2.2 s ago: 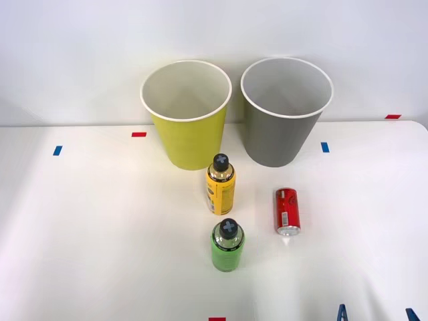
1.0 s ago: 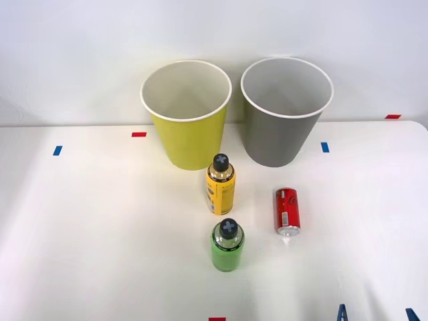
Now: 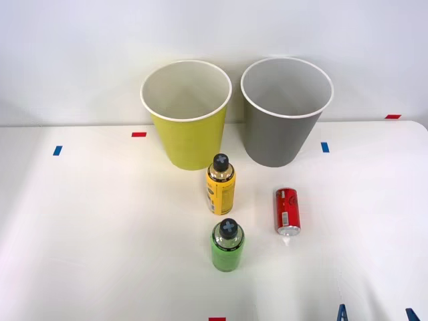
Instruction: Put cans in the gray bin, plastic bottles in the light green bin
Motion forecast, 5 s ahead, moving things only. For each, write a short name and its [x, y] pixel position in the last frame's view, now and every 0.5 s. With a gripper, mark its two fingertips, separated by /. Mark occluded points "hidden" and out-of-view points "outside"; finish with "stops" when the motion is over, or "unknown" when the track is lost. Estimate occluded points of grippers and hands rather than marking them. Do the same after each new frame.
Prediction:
robot's right gripper: [346, 309]/[407, 312] [346, 309]/[407, 312] [346, 309]/[407, 312] [347, 301]/[407, 299] [338, 280]/[392, 273] [310, 255]/[355, 246] [294, 229]/[339, 225] [286, 206]/[330, 209] [282, 203]/[326, 207] [275, 201]/[317, 207] [272, 199]/[313, 205]

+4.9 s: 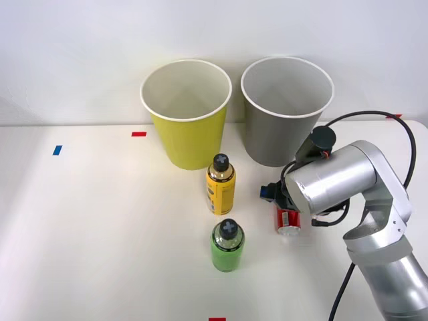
red soda can: [288, 212] [288, 212] [288, 212] [291, 209] [295, 206] [299, 202] [319, 206] [328, 172] [327, 120] [316, 75] [299, 60]
robot's right gripper: [273, 200]/[314, 206] [271, 199]/[311, 205] [273, 202]/[313, 207] [282, 203]/[303, 205] [290, 204]/[290, 204] [293, 193]/[293, 193] [316, 198]/[317, 198] [321, 156]/[322, 156] [321, 101]/[322, 100] [314, 53]/[315, 53] [298, 38]/[298, 38]

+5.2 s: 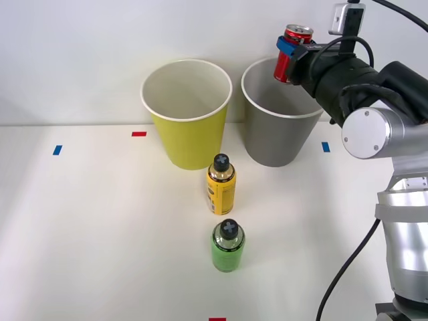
red soda can: [292, 55] [282, 70] [274, 118] hidden hidden hidden hidden hidden hidden hidden hidden
robot's right gripper: [289, 38]/[290, 38] [273, 42]/[292, 40] [259, 42]/[302, 36] [270, 46]/[318, 37] [301, 87]/[351, 84] [330, 159]/[384, 157] [336, 188]/[389, 187] [340, 202]/[393, 200] [334, 211]/[384, 212] [327, 242]/[377, 239] [330, 269]/[387, 271]

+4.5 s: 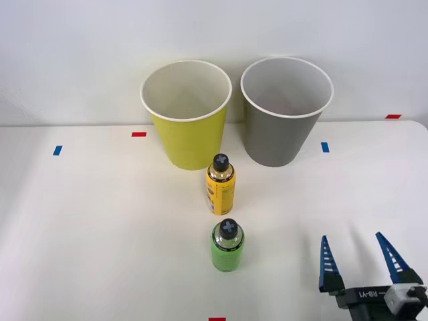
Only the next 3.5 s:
robot's right gripper: [327, 240]/[377, 237] [331, 267]/[387, 269] [313, 288]/[367, 283] [309, 290]/[363, 286] [312, 294]/[367, 290] stops

